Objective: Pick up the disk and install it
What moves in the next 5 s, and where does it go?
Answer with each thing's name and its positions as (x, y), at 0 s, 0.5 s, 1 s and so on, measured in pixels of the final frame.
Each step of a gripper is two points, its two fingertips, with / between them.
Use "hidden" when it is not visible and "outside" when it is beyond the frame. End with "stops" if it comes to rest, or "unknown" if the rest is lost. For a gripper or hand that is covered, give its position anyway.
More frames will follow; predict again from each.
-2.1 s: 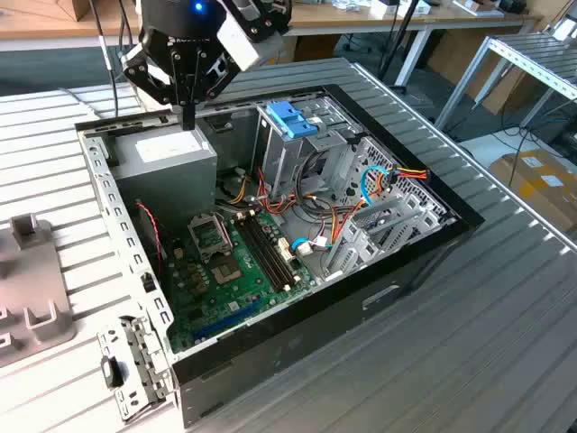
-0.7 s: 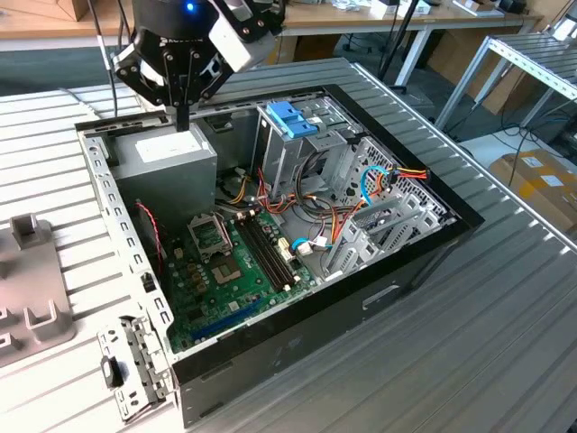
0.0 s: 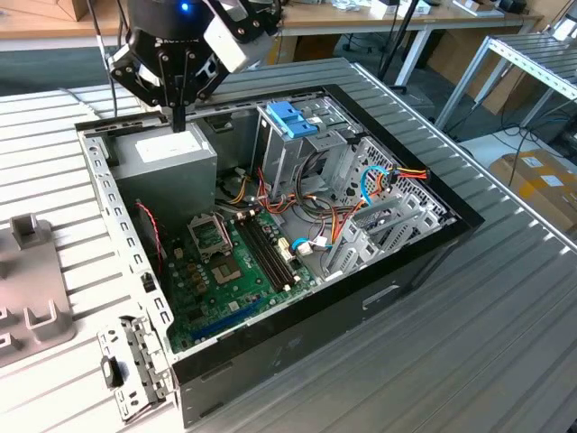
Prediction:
gripper: (184, 135)/(183, 135) (183, 136)/(182, 136) (181, 136)/(181, 136) (180, 136)/(179, 136) (178, 137)/(178, 137) (177, 137)/(176, 137) (176, 137)/(176, 137) (175, 137)/(175, 138) stops

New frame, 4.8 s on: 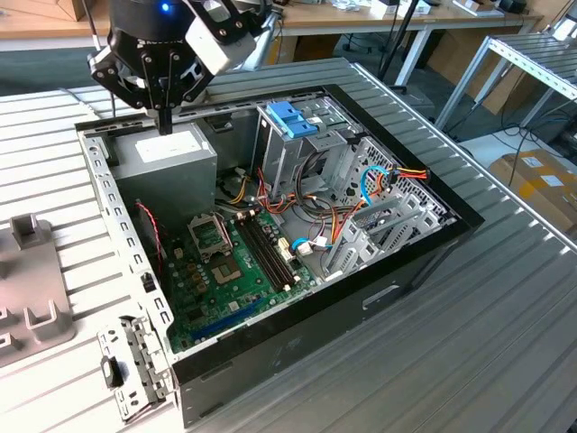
gripper: (171, 138)/(171, 138) (170, 139)/(169, 139) (167, 139)/(167, 139) (165, 140)/(165, 140) (163, 140)/(162, 140) (161, 141)/(160, 141) (158, 142)/(157, 142) (155, 142)/(155, 142) (153, 143)/(152, 143) stops

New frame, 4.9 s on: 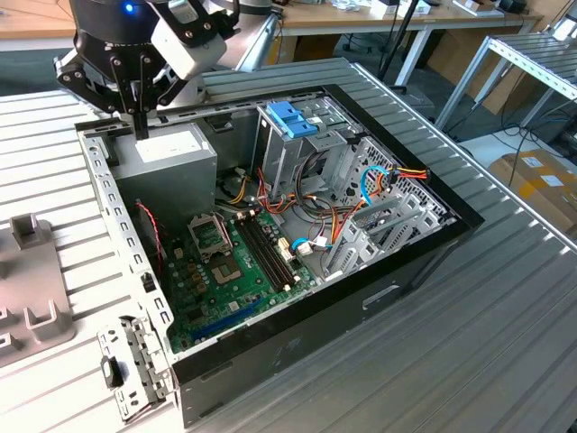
gripper: (148, 144)/(148, 144) (147, 144)/(146, 144) (145, 145)/(144, 145) (141, 145)/(141, 146) (138, 146)/(138, 146) (135, 147)/(134, 147) (131, 148)/(130, 148) (128, 149)/(127, 149) (124, 150)/(123, 150) (120, 151)/(120, 151) (116, 151)/(116, 152)

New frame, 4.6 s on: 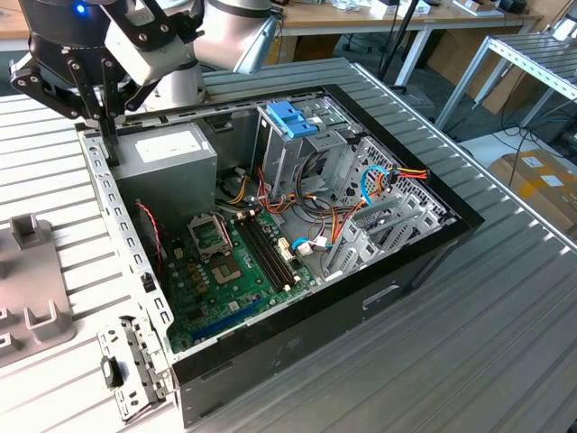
gripper: (119, 151)/(119, 151) (116, 152)/(115, 152) (112, 153)/(111, 153) (108, 154)/(107, 154) (104, 154)/(103, 155) (100, 155)/(99, 156) (97, 156)/(96, 156) (94, 157)/(93, 157) (90, 158)/(89, 158) (87, 158)/(87, 159) (85, 159)/(84, 159)

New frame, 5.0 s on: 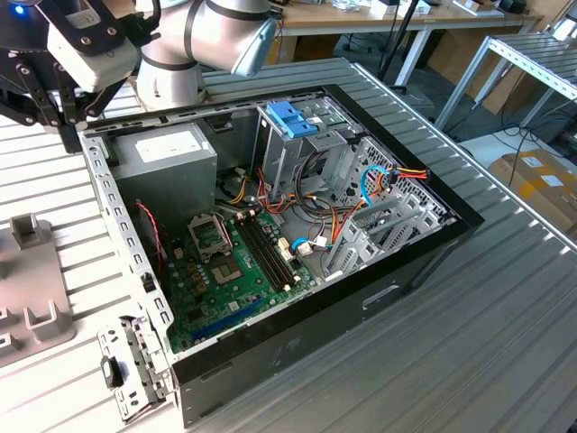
gripper: (85, 159)/(84, 159) (82, 160)/(81, 160) (79, 160)/(78, 161) (75, 161)/(75, 161) (73, 162)/(72, 162) (70, 163)/(69, 163) (67, 163)/(66, 163) (64, 164)/(64, 164) (61, 165)/(60, 165) (57, 166)/(57, 166) (54, 166)/(54, 167)

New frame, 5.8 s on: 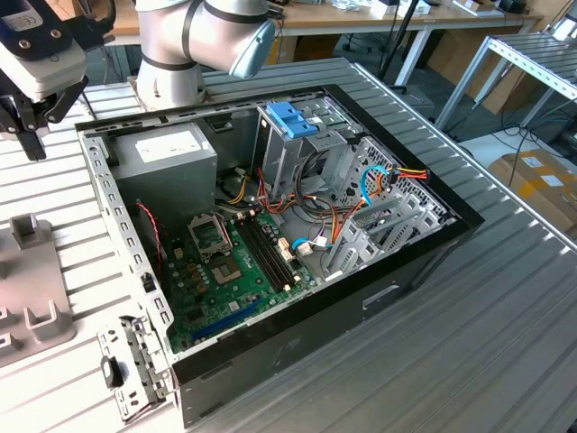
gripper: (50, 167)/(49, 168) (45, 169)/(45, 169) (42, 169)/(41, 169) (37, 171)/(36, 171) (33, 171)/(33, 172) (29, 173)/(28, 173) (24, 174)/(23, 174) (19, 175)/(18, 175) (15, 176)/(14, 176) (9, 177)/(9, 177) (4, 179)/(3, 179)

